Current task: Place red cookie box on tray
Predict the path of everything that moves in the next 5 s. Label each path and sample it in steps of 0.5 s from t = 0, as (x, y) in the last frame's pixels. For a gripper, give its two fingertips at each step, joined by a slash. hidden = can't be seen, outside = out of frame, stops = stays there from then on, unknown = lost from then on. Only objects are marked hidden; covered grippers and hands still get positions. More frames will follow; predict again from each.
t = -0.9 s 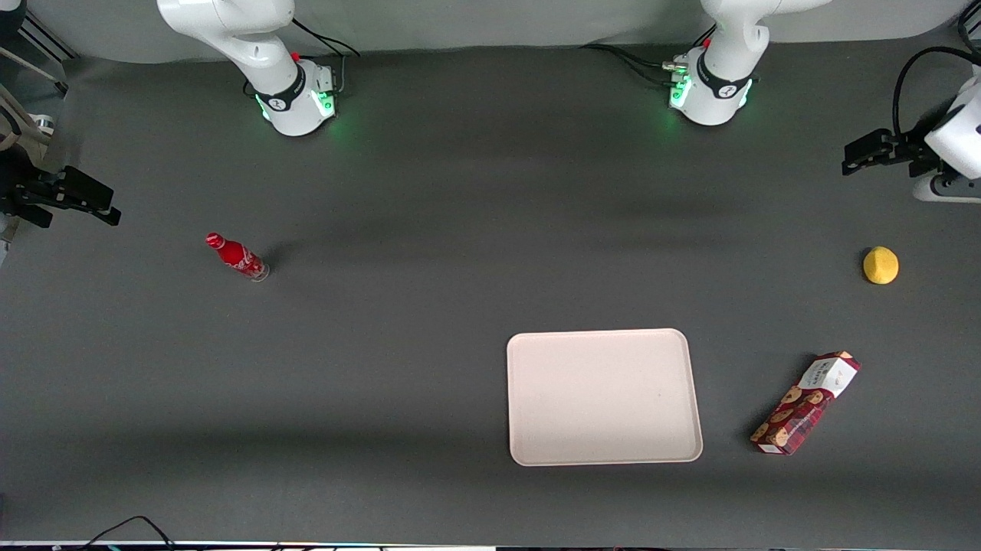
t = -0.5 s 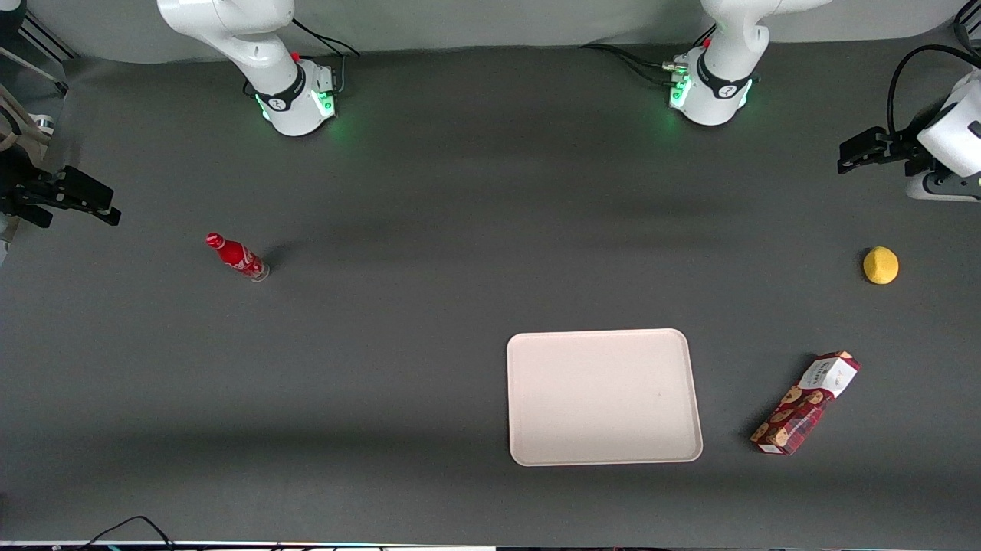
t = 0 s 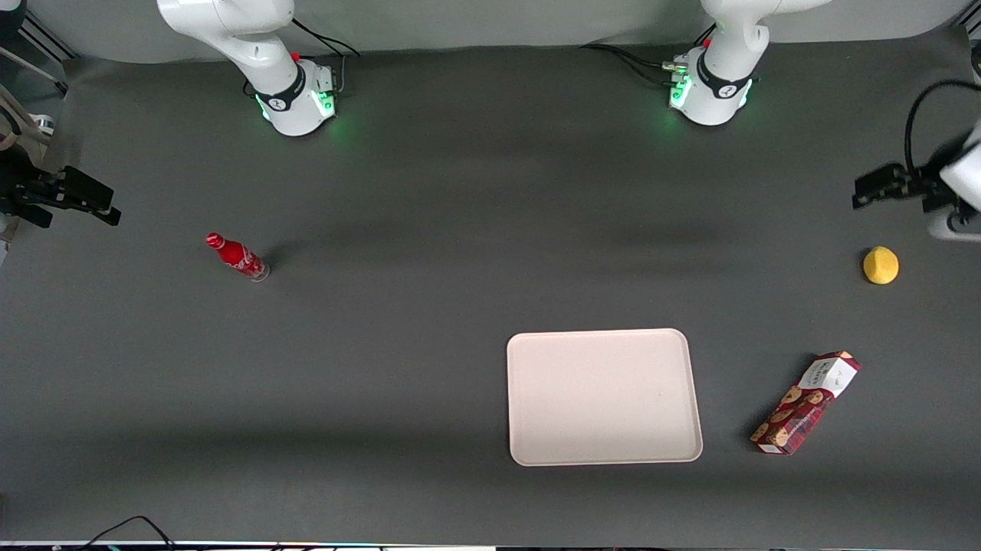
red cookie box: (805, 403) (805, 403) (805, 403) (805, 403) (816, 392) (804, 371) (697, 392) (692, 392) stops
gripper: (854, 202)/(919, 205) (850, 331)/(911, 347) (798, 388)/(846, 407) (782, 403)/(815, 416) (814, 392)/(818, 394) (800, 372)/(805, 373) (688, 395)/(693, 395) (681, 396)/(686, 396) (694, 373)/(735, 374) (788, 299)/(850, 298) (850, 222)/(913, 226)

